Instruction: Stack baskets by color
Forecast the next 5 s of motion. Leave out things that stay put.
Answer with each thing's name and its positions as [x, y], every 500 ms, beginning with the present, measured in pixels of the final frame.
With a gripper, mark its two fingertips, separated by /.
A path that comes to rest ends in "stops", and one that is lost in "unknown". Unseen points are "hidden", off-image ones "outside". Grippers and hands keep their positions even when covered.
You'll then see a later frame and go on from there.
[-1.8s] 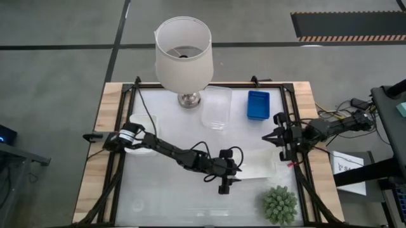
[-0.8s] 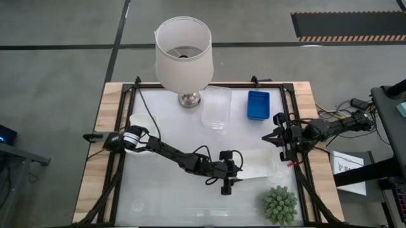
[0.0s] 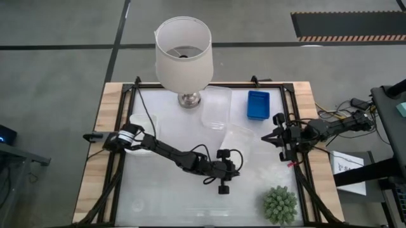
white plastic basket: [237, 145] [236, 145] [237, 145] [233, 147] [218, 146] [186, 140] [157, 125] [141, 127] stops
robot's left gripper: [239, 174]/[239, 175] [238, 173]/[238, 175] [237, 161]/[237, 169] [237, 166]/[237, 167] [228, 174]/[228, 174] [197, 166]/[197, 166] [170, 147]/[170, 147] [155, 146]/[155, 146] [154, 147]/[154, 147] [153, 146]/[154, 147] [150, 144]/[151, 148]

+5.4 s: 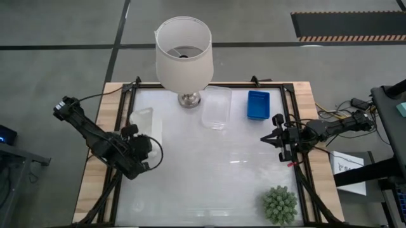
robot's left gripper: [150, 145]/[152, 150] [146, 132]/[150, 133] [141, 128]/[147, 130] [145, 131]/[146, 131] [151, 133]/[151, 133] [157, 133]/[157, 133] [155, 133]/[155, 133] [153, 134]/[153, 134] [152, 135]/[155, 136] [150, 145]/[153, 148] [149, 147]/[149, 147]

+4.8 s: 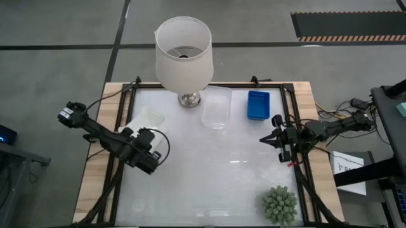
robot's left gripper: [147, 144]/[148, 144] [156, 135]/[156, 136] [150, 129]/[155, 133] [153, 132]/[153, 132] [155, 129]/[155, 129] [154, 131]/[156, 132] [168, 135]/[172, 140] [185, 172]/[185, 174] [169, 138]/[169, 138] [160, 136]/[160, 136] [161, 136]/[161, 136]
robot's right gripper: [257, 142]/[257, 142] [257, 142]/[257, 142] [257, 142]/[257, 142] [257, 142]/[257, 142] [257, 142]/[257, 142] [257, 143]/[257, 143] [256, 144]/[256, 144] [256, 147]/[256, 147] [256, 139]/[256, 139] [260, 136]/[260, 136] [259, 132]/[259, 132]

